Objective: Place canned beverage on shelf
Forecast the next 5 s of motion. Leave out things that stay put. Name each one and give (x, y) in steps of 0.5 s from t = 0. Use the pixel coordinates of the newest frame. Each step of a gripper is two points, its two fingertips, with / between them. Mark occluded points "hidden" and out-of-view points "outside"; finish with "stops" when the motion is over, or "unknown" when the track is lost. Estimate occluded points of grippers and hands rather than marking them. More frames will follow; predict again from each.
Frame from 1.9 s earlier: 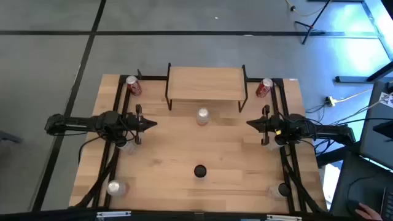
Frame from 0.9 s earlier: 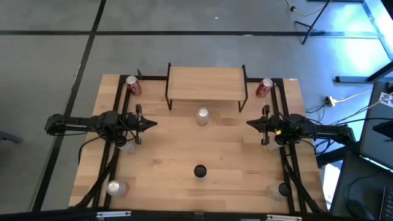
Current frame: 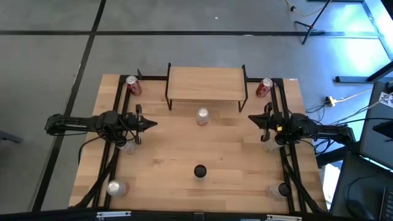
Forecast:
robot's left gripper: (158, 123)/(158, 123) (149, 111)/(149, 111) (134, 97)/(134, 97) (131, 88)/(131, 88) (142, 91)/(142, 91) (157, 103)/(157, 107) (162, 110)/(163, 115) stops
robot's right gripper: (249, 116)/(249, 116) (256, 102)/(256, 102) (255, 101)/(255, 101) (246, 100)/(246, 100) (230, 98)/(230, 97) (203, 114)/(206, 106) (199, 117)/(204, 107) (198, 112)/(206, 103) (198, 116)/(205, 107) (197, 116)/(204, 108) (201, 114)/(205, 107)

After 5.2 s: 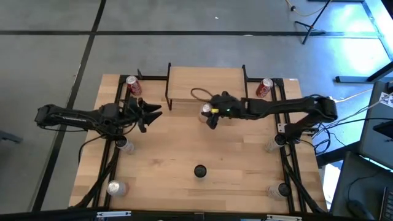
silver and orange can: (205, 113) (220, 96) (232, 79) (236, 74) stops
robot's left gripper: (162, 107)/(163, 113) (159, 101)/(160, 107) (159, 100)/(160, 106) (158, 100)/(160, 106) (158, 100)/(160, 106) (158, 100)/(160, 106) (160, 100)/(161, 106) (174, 104)/(175, 112) (177, 108)/(178, 116) (177, 116)/(178, 124) (160, 133)/(159, 141)
robot's right gripper: (202, 112)/(207, 104) (217, 94)/(222, 85) (229, 77)/(234, 69) (232, 72)/(237, 65) (232, 75)/(237, 66) (235, 67)/(242, 56) (232, 89)/(237, 78) (244, 116)/(248, 102) (259, 122)/(265, 110) (248, 128)/(253, 116) (226, 142)/(228, 129)

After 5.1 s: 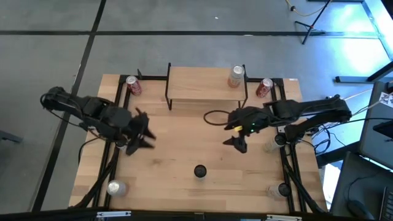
silver and orange can: (117, 188) (117, 188) (117, 188) (117, 188) (117, 188) (117, 188) (117, 188) (117, 188) (117, 188) (126, 179) (141, 165)
robot's left gripper: (155, 143)/(153, 151) (123, 176)/(119, 184) (149, 159)/(146, 168) (151, 148)/(149, 162) (155, 161)/(151, 172) (126, 175)/(124, 186) (110, 180)/(108, 196) (113, 179)/(111, 195) (115, 180)/(114, 196) (116, 180)/(115, 195) (127, 174)/(124, 186)
robot's right gripper: (222, 143)/(224, 131) (202, 145)/(205, 133) (208, 147)/(210, 134) (213, 145)/(215, 132) (211, 141)/(214, 127) (213, 143)/(215, 130) (212, 142)/(215, 129) (212, 141)/(215, 128) (211, 142)/(214, 129) (212, 142)/(214, 129) (215, 142)/(217, 129)

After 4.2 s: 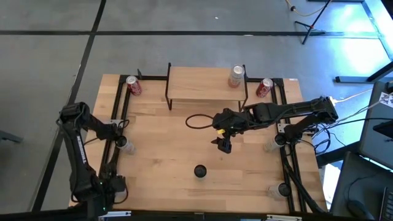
silver and orange can: (117, 188) (132, 173) (147, 159) (162, 144) (176, 144) (190, 143) stops
robot's left gripper: (116, 180)/(115, 196) (119, 181)/(117, 193) (136, 164)/(135, 177) (164, 138)/(165, 149) (184, 129)/(184, 140) (186, 136)/(185, 147) (186, 136)/(185, 150) (176, 127)/(176, 143) (157, 131)/(159, 145) stops
robot's right gripper: (212, 142)/(214, 129) (211, 142)/(214, 129) (225, 141)/(225, 126) (232, 139)/(231, 124) (228, 141)/(227, 128) (227, 141)/(227, 127) (227, 141)/(227, 127) (220, 141)/(220, 128) (193, 145)/(194, 132) (185, 146)/(187, 133) (184, 147)/(185, 135)

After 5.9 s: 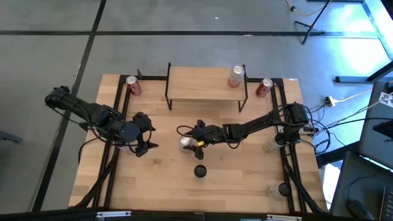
silver and orange can: (186, 144) (188, 140) (201, 126) (221, 107) (233, 91) (236, 88) stops
robot's left gripper: (156, 131)/(159, 145) (156, 132)/(158, 146) (156, 133)/(158, 148) (160, 129)/(163, 143) (160, 128)/(164, 142) (162, 127)/(166, 141) (162, 126)/(166, 140) (163, 127)/(166, 140) (166, 128)/(169, 142) (171, 144)/(171, 159) (184, 163)/(188, 177)
robot's right gripper: (184, 146)/(185, 136) (184, 141)/(187, 132) (196, 128)/(200, 119) (225, 97)/(232, 90) (231, 87)/(239, 80) (232, 85)/(239, 79) (231, 86)/(241, 78) (232, 83)/(242, 74) (231, 96)/(238, 84) (222, 137)/(226, 125) (215, 161)/(217, 147)

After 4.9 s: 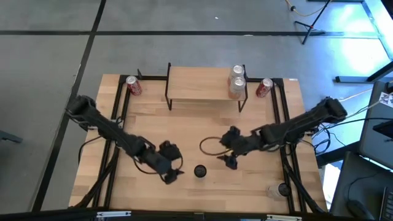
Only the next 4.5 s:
clear bottle with black lid: (200, 173) (200, 173) (201, 173) (202, 174) (202, 174) (202, 174) (203, 168) (199, 135) (204, 85) (215, 71)
robot's left gripper: (181, 159)/(184, 173) (187, 168)/(194, 179) (187, 164)/(196, 173) (188, 163)/(196, 172) (183, 169)/(190, 180) (189, 166)/(196, 177) (185, 163)/(190, 175) (171, 133)/(173, 148) (165, 103)/(170, 117) (165, 95)/(172, 108)
robot's right gripper: (217, 158)/(219, 144) (206, 167)/(208, 153) (206, 170)/(208, 156) (209, 177)/(209, 163) (204, 182)/(202, 166) (199, 181)/(198, 166) (200, 172)/(199, 162) (195, 137)/(196, 127) (200, 84)/(203, 76) (211, 69)/(213, 62)

